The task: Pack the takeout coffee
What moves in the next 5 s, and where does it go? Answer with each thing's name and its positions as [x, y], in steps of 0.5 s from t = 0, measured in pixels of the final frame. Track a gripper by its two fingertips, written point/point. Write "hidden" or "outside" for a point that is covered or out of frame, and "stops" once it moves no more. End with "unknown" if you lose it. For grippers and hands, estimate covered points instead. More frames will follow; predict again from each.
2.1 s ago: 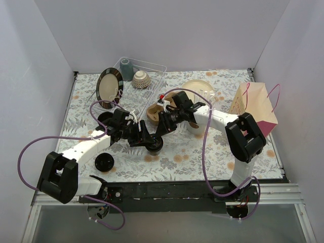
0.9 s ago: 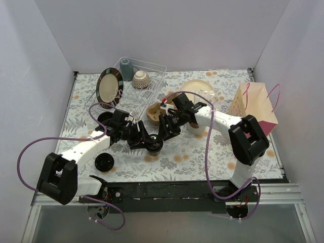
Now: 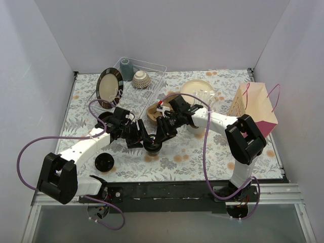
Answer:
robot's left gripper: [143, 146]/[151, 141] [141, 141]/[147, 138] [139, 143]/[144, 141] [140, 145]/[145, 142] [140, 145]/[146, 141] [136, 148]/[143, 144] [139, 150]/[145, 146] [140, 151]/[146, 147] [137, 142]/[145, 138] [141, 146]/[146, 144] [144, 147]/[146, 146]

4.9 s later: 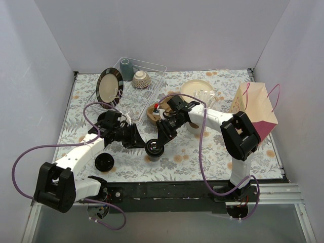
coffee cup with black lid: [154, 149] [156, 150] [156, 149] [155, 149] [155, 149] [155, 149] [155, 148] [157, 146] [158, 145] stops
robot's left gripper: [144, 146]/[146, 145] [145, 149]/[147, 147] [143, 149]/[149, 144] [140, 138]/[148, 134] [145, 144]/[151, 141] [147, 150]/[153, 146] [147, 148]/[153, 145] [149, 145]/[154, 143] [150, 145]/[155, 143] [152, 142]/[157, 141] [152, 141]/[157, 142]
robot's right gripper: [157, 147]/[160, 146] [158, 147]/[161, 146] [159, 147]/[162, 146] [158, 147]/[162, 146] [158, 147]/[162, 146] [158, 147]/[161, 147] [158, 146]/[162, 146] [161, 141]/[167, 141] [164, 131]/[168, 131] [164, 134]/[167, 134] [165, 136]/[167, 136]

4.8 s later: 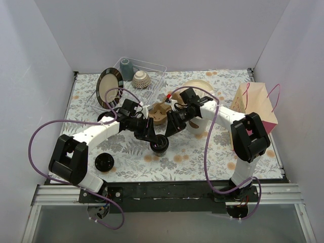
robot's right gripper: [165, 136]/[167, 135] [167, 139]/[168, 138] [168, 140]/[168, 140] [166, 134]/[170, 133] [170, 132]/[174, 132] [170, 146]/[174, 146] [168, 145]/[171, 146] [168, 146]/[171, 147] [168, 146]/[173, 147] [170, 146]/[174, 147] [171, 147]/[173, 148]

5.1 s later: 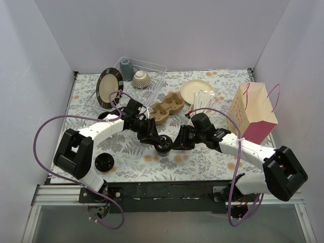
robot's left gripper: [155, 146]/[160, 144] [156, 147]/[160, 145] [156, 147]/[161, 145] [156, 146]/[161, 144] [158, 147]/[162, 144] [158, 147]/[162, 144] [158, 147]/[162, 144] [157, 148]/[162, 145] [156, 148]/[162, 145] [151, 147]/[158, 144] [149, 147]/[156, 144]
robot's right gripper: [171, 147]/[173, 148] [171, 148]/[173, 148] [170, 146]/[174, 147] [171, 144]/[179, 145] [164, 137]/[172, 138] [165, 137]/[173, 139] [168, 140]/[178, 141] [166, 143]/[172, 143] [165, 143]/[170, 142] [163, 145]/[166, 143] [163, 146]/[166, 144]

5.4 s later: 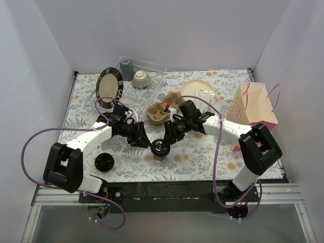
robot's left gripper: [147, 147]/[151, 145] [146, 147]/[150, 146] [146, 146]/[151, 144] [148, 149]/[152, 148] [151, 152]/[153, 150] [149, 153]/[154, 150] [148, 147]/[155, 143] [149, 145]/[156, 142] [149, 145]/[156, 142] [146, 146]/[153, 143] [156, 134]/[167, 136]
robot's right gripper: [163, 146]/[166, 144] [163, 146]/[166, 144] [163, 146]/[166, 144] [163, 146]/[166, 145] [164, 148]/[167, 146] [164, 147]/[167, 146] [163, 147]/[167, 145] [163, 147]/[169, 144] [164, 143]/[173, 140] [164, 139]/[172, 136] [174, 121]/[185, 118]

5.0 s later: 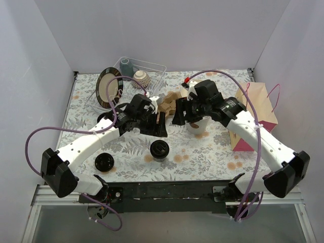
coffee cup with black lid: [159, 150] [159, 150] [161, 151] [161, 152] [155, 150] [136, 145] [123, 142] stops
robot's left gripper: [156, 133]/[167, 135] [152, 142]/[169, 147] [154, 145]/[169, 150] [155, 146]/[169, 151] [148, 145]/[162, 150] [121, 140]/[136, 140] [114, 139]/[128, 137] [111, 139]/[130, 135] [116, 113]/[136, 107] [137, 111]/[154, 108] [139, 108]/[156, 105]
robot's right gripper: [173, 122]/[183, 119] [186, 115]/[203, 111] [187, 115]/[204, 112] [189, 114]/[207, 111] [190, 114]/[208, 111] [191, 115]/[209, 112] [193, 116]/[211, 112] [196, 114]/[214, 110] [197, 102]/[217, 101] [224, 84]/[241, 87] [241, 110]/[258, 110]

